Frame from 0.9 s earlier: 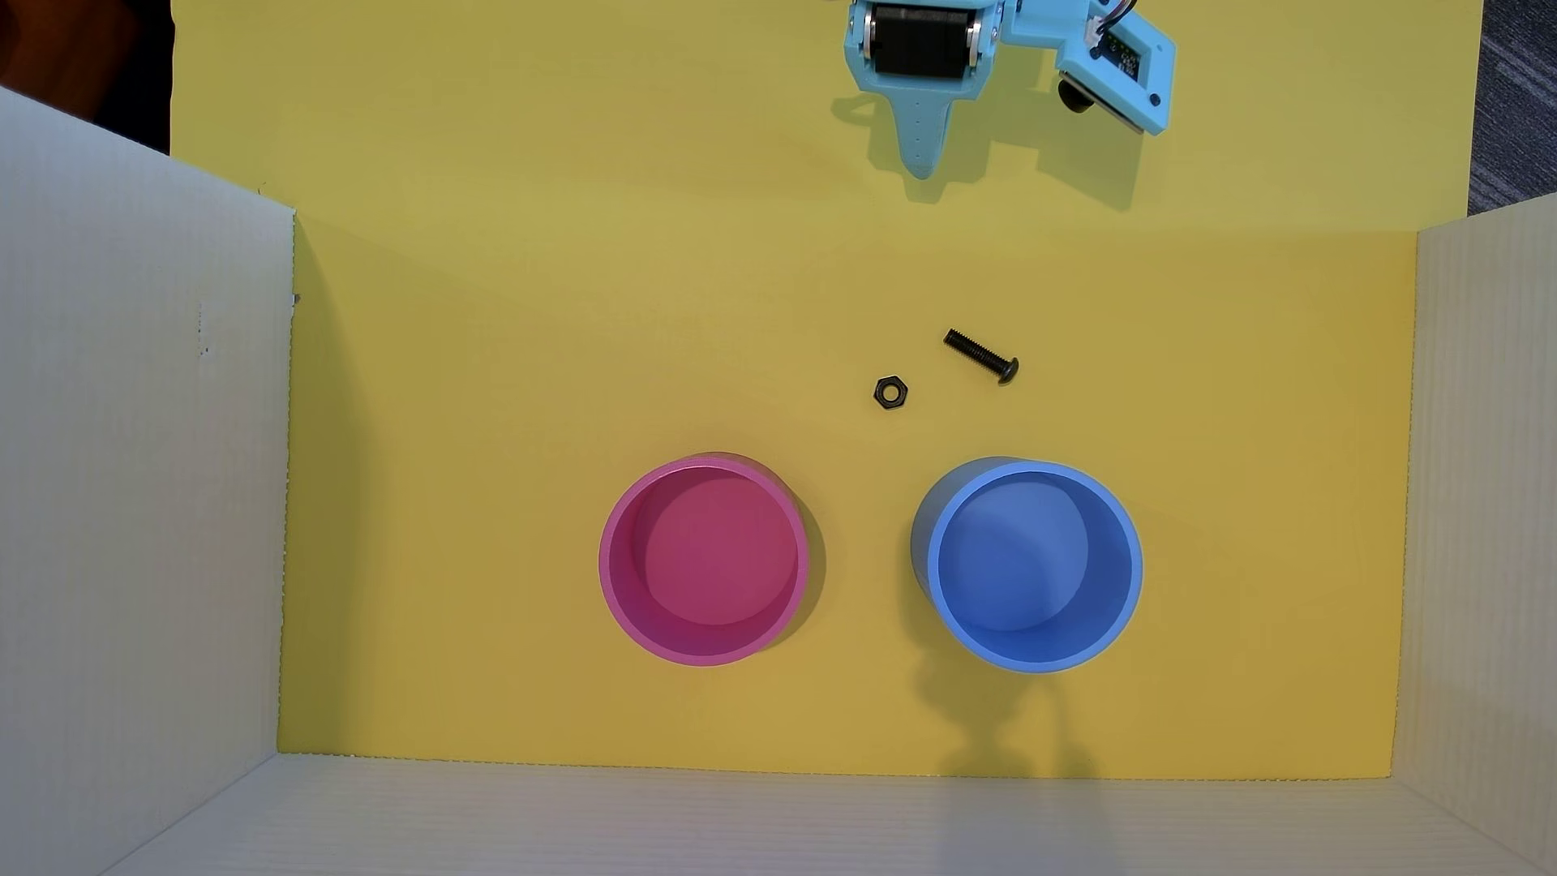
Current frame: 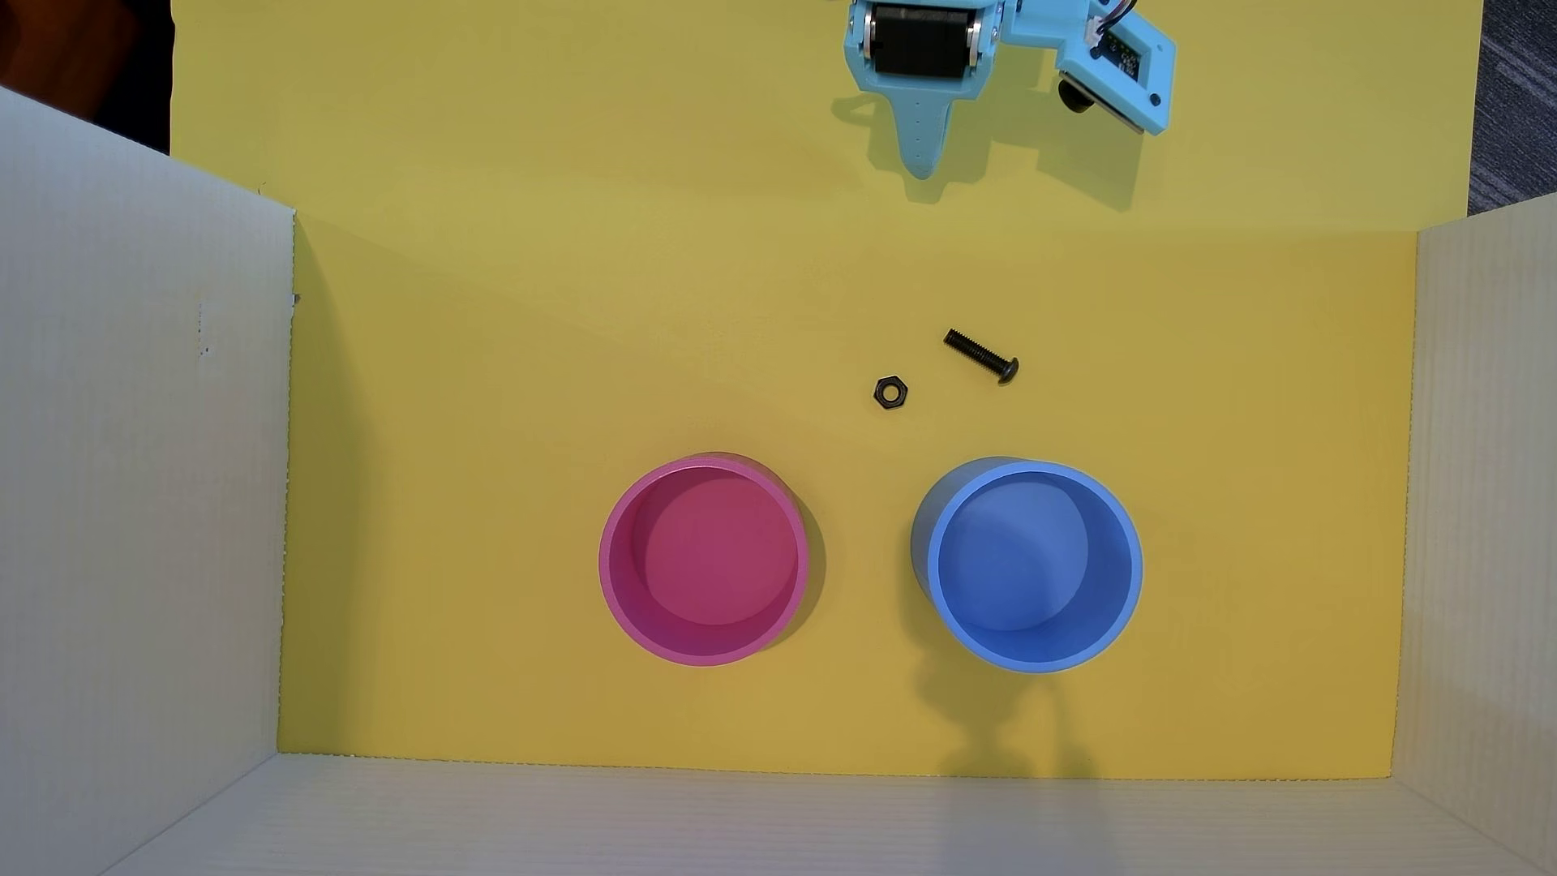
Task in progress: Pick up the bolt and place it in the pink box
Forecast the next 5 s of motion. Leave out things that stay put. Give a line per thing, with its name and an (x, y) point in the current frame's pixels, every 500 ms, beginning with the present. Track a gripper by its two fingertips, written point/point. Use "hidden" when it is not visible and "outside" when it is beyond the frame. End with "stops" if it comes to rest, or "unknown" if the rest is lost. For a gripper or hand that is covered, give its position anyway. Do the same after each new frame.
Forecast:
black bolt: (983, 355) (983, 355) (983, 355) (983, 355) (983, 355) (983, 355) hidden hidden hidden hidden (776, 419)
gripper: (914, 157)/(914, 158) (974, 177)/(974, 178) (1047, 183)/(1047, 185) (1013, 223)/(1012, 226) (1009, 237)/(1000, 274) (1003, 280)/(991, 317) (995, 303)/(984, 339) (986, 304)/(974, 339) (981, 306)/(979, 313) (961, 338)/(958, 343) (805, 401)/(801, 406)

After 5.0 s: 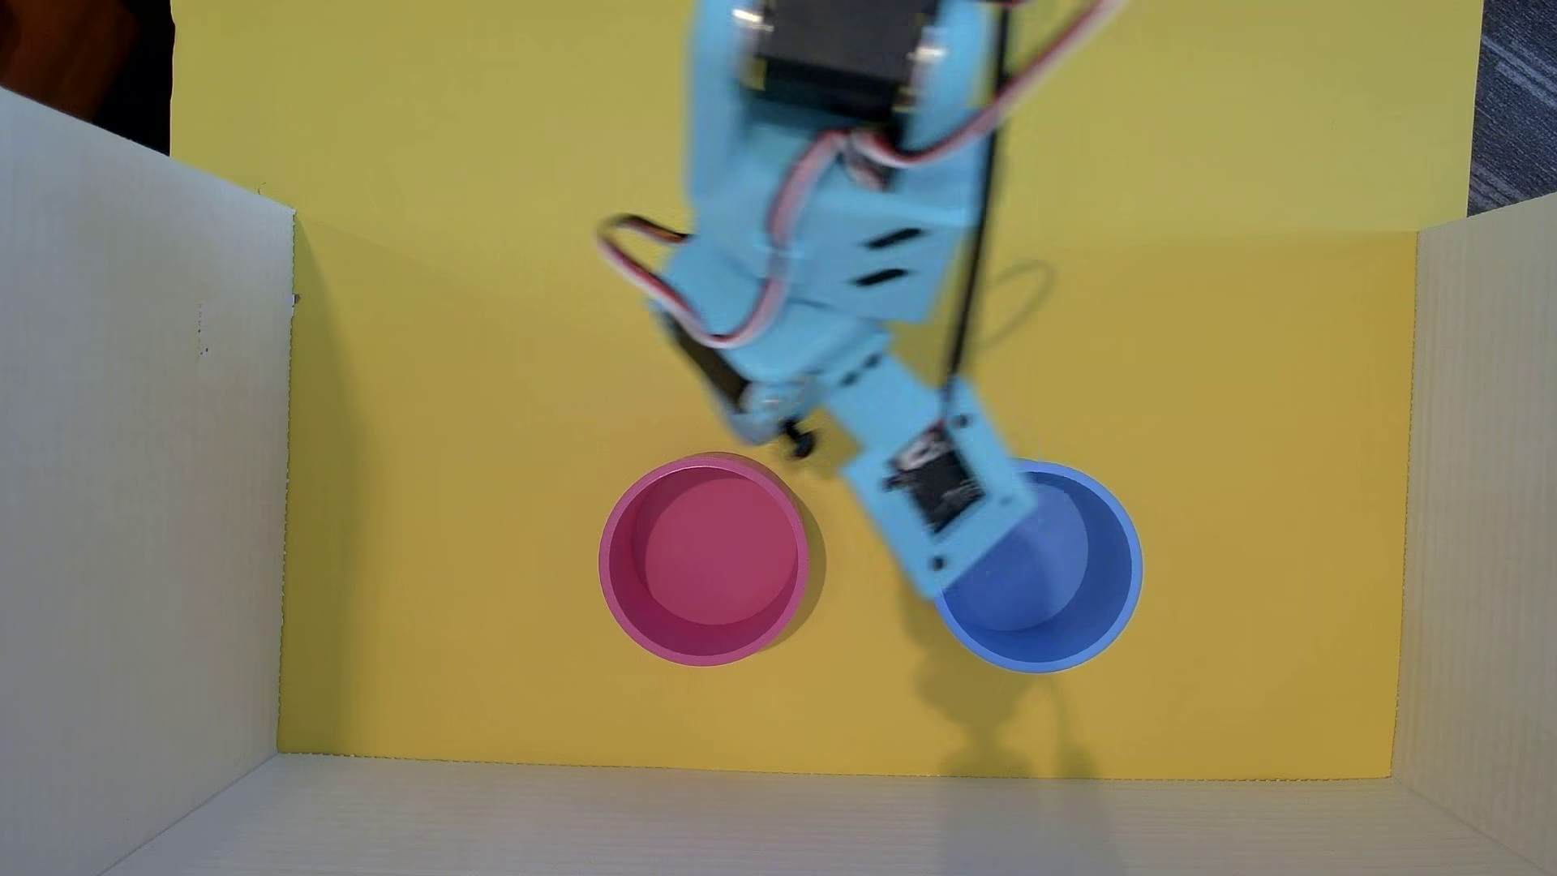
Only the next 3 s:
black bolt: (776, 419) (735, 495) (706, 562) (702, 582) (718, 537) (721, 499) (718, 487)
gripper: (805, 401)/(801, 406) (743, 477)/(739, 482) (731, 541)/(728, 546) (735, 524)/(724, 542) (878, 405)/(878, 406) (895, 266)/(895, 266) (892, 247)/(892, 247)

